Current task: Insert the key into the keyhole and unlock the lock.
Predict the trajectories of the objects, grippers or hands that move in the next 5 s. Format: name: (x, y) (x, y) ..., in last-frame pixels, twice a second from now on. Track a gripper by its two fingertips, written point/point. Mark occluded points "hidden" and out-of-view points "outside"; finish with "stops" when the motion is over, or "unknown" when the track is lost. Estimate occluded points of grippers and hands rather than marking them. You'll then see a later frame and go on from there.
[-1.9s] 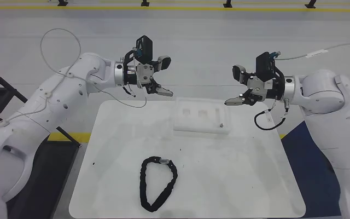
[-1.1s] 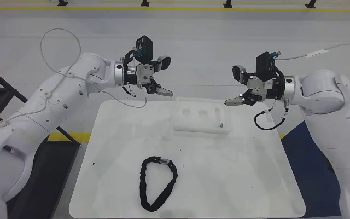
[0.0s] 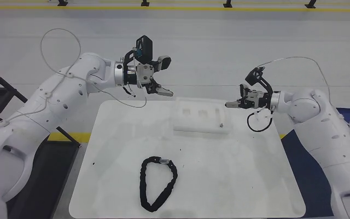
small silver key: (221, 125) (221, 125) (221, 125) (221, 125) (221, 125) (221, 125) (221, 125) (221, 125) (221, 125) (221, 121) (217, 118)
robot's right gripper: (226, 107)/(238, 90) (225, 110)/(242, 102) (216, 116)/(235, 113) (206, 124)/(228, 121) (206, 124)/(228, 121) (203, 127)/(226, 123) (209, 127)/(227, 124) (216, 126)/(223, 126) (219, 127)/(222, 127) (221, 123)/(222, 123) (218, 119)/(219, 119)

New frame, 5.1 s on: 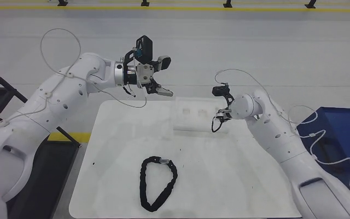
small silver key: (216, 117) (216, 119) (223, 116) (229, 111) stops
robot's left gripper: (170, 60)/(172, 96) (170, 60)/(172, 96) (170, 60)/(172, 96) (170, 60)/(172, 96) (167, 74)/(170, 107) (165, 112)/(164, 144) (165, 135)/(159, 165) (165, 136)/(159, 166) (163, 140)/(158, 170) (167, 146)/(159, 177) (166, 154)/(162, 168)
robot's right gripper: (217, 118)/(217, 118) (216, 119)/(216, 119) (223, 116)/(223, 116) (229, 111)/(229, 111) stops

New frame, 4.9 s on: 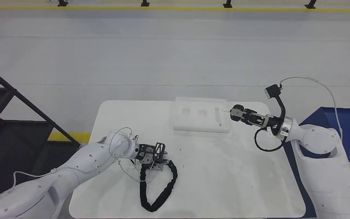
small silver key: (229, 111) (229, 111) (222, 122) (220, 133) (220, 138) (217, 141) (215, 142) (215, 139) (214, 140) (215, 144) (215, 145)
black chain lock: (158, 182) (159, 181) (170, 166) (187, 154) (194, 144) (195, 144) (196, 144) (199, 146) stops
robot's left gripper: (166, 151)/(161, 171) (168, 157)/(168, 157) (180, 147)/(180, 148) (195, 138)/(195, 140) (200, 133)/(199, 134) (199, 132)/(199, 133) (205, 135)/(204, 136) (206, 137)/(206, 138) (206, 138)/(206, 139) (207, 139)/(206, 140) (206, 141)/(206, 142)
robot's right gripper: (229, 111)/(230, 111) (229, 111)/(230, 111) (221, 123)/(221, 123) (221, 134)/(221, 134) (222, 136)/(222, 136) (217, 142)/(218, 142) (214, 143)/(214, 143) (214, 139)/(214, 139) (213, 141)/(214, 141) (214, 145)/(214, 145) (213, 145)/(213, 145)

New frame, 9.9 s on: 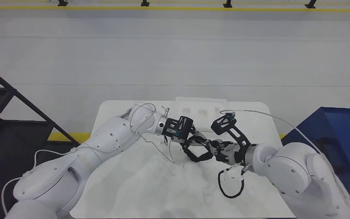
small silver key: (209, 145) (209, 144) (208, 143) (208, 143) (209, 142) (211, 142) (212, 141) (211, 140) (211, 140) (210, 139) (210, 137)
robot's right gripper: (209, 149)/(210, 149) (210, 150)/(210, 149) (208, 150)/(208, 150) (208, 149)/(209, 149) (209, 146)/(210, 146) (211, 140)/(211, 140) (211, 140)/(211, 140) (210, 139)/(211, 139) stops

